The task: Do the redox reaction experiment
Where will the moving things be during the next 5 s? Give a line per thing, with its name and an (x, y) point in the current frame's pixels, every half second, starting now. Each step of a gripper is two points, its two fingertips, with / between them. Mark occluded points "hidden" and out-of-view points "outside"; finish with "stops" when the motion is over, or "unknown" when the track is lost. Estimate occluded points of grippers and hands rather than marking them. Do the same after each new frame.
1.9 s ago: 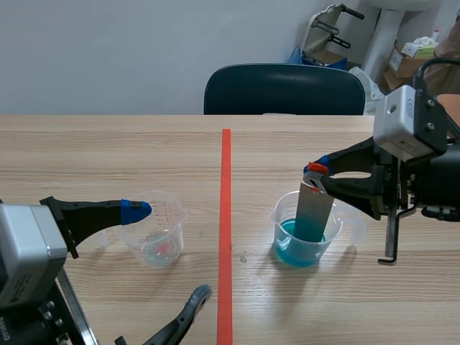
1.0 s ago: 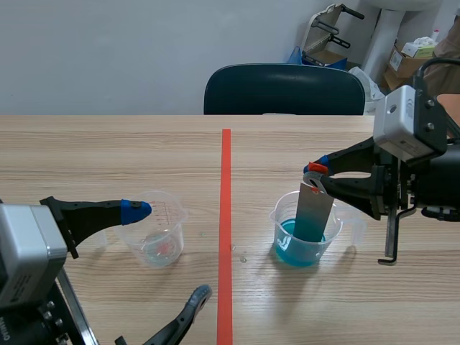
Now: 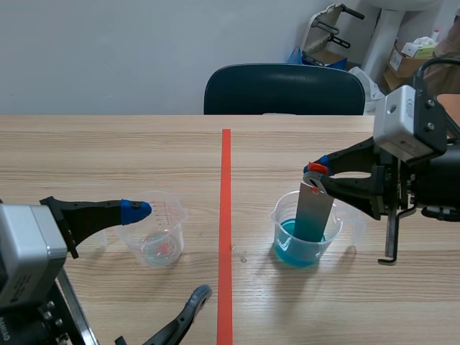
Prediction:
metal strip with red clip: (313, 207) (313, 207) (313, 207) (313, 207) (313, 201) (316, 183) (325, 161) (331, 143) (332, 137) (333, 132) (333, 132)
robot's right gripper: (308, 170)/(308, 169) (308, 170)/(308, 169) (308, 170)/(308, 169) (308, 170)/(308, 169) (306, 162)/(306, 161) (315, 127)/(316, 125) (332, 89)/(332, 87) (343, 51)/(343, 49) stops

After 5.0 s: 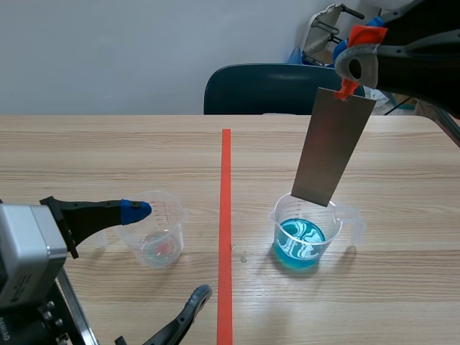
robot's left gripper: (148, 221)/(201, 293) (148, 221)/(201, 293) (148, 221)/(201, 293) (148, 221)/(201, 293) (148, 221)/(201, 293) (148, 221)/(201, 293) (172, 254)/(172, 254) (210, 221)/(210, 221) (258, 214)/(258, 214) (274, 210)/(274, 210) (288, 184)/(288, 184)
robot's right gripper: (344, 50)/(344, 48) (344, 50)/(344, 48) (344, 51)/(344, 49) (344, 51)/(344, 49) (344, 51)/(344, 49) (344, 51)/(344, 49) (340, 60)/(340, 58) stops

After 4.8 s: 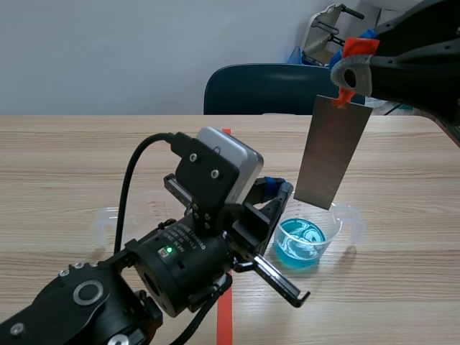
robot's left gripper: (287, 191)/(287, 191) (287, 186)/(287, 186) (251, 202)/(251, 202) (149, 233)/(164, 249) (12, 276)/(44, 324) outside outside outside outside outside outside

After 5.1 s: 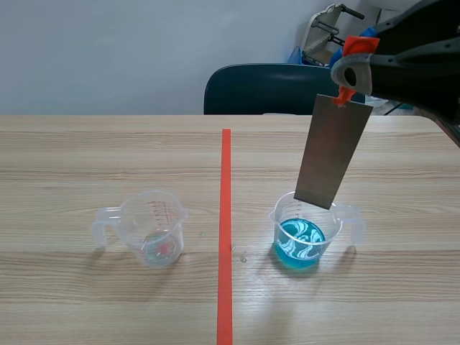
metal strip with red clip: (332, 138) (332, 138) (332, 138) (332, 138) (332, 137) (331, 137) (322, 115) (296, 97) (211, 113) (159, 101) (121, 134)
robot's right gripper: (339, 59)/(339, 58) (339, 60)/(339, 58) (339, 59)/(339, 58) (339, 59)/(339, 58) (339, 59)/(339, 58) (339, 56)/(339, 55) (340, 51)/(340, 49) (293, 10)/(294, 8) (185, 16)/(186, 14) (122, 10)/(123, 9) (73, 47)/(74, 46)

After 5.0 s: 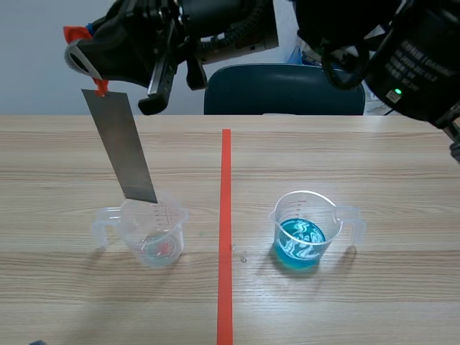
metal strip with red clip: (121, 134) (115, 142) (115, 141) (114, 140) (115, 141) (116, 144) (116, 144) (116, 144) (117, 145) (115, 144) (112, 143)
robot's right gripper: (73, 47)/(74, 46) (64, 55)/(65, 54) (64, 55)/(65, 54) (64, 55)/(65, 54) (64, 55)/(65, 54) (66, 62)/(67, 61) (66, 62)/(67, 61) (66, 62)/(67, 61) (66, 62)/(67, 61) (65, 58)/(66, 57) (78, 76)/(78, 75)

